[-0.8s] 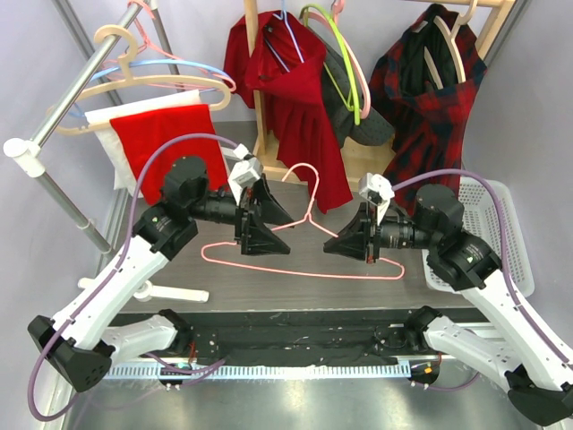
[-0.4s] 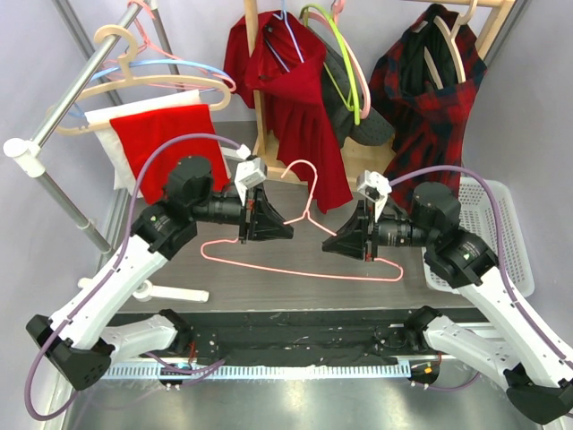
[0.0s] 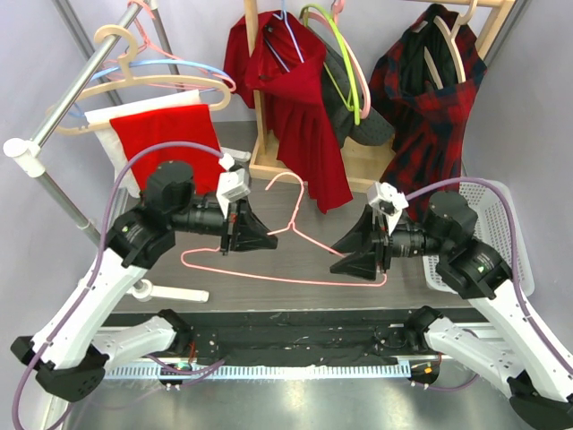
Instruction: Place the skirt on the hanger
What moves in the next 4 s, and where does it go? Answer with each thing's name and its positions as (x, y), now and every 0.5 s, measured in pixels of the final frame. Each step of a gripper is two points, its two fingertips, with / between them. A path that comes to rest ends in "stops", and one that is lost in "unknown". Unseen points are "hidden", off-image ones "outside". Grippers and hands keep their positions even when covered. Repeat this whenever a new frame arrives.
pink wire hanger: (285, 244) (285, 245) (322, 213) (411, 133) (414, 105) (395, 56) (396, 61) (397, 65) (393, 65)
robot's left gripper: (278, 242)/(278, 243) (271, 249)/(271, 250) (240, 190)/(268, 210) (240, 184)/(270, 200) (252, 191)/(279, 205) (260, 204)/(285, 218) (261, 203)/(285, 218) (260, 203)/(285, 216) (244, 201)/(274, 208)
robot's right gripper: (330, 267)/(329, 250) (336, 273)/(336, 273) (359, 251)/(359, 251) (425, 185)/(425, 185) (410, 161)/(410, 161) (394, 86)/(394, 86) (388, 81)/(388, 81) (381, 103)/(390, 105) (394, 114)/(428, 121)

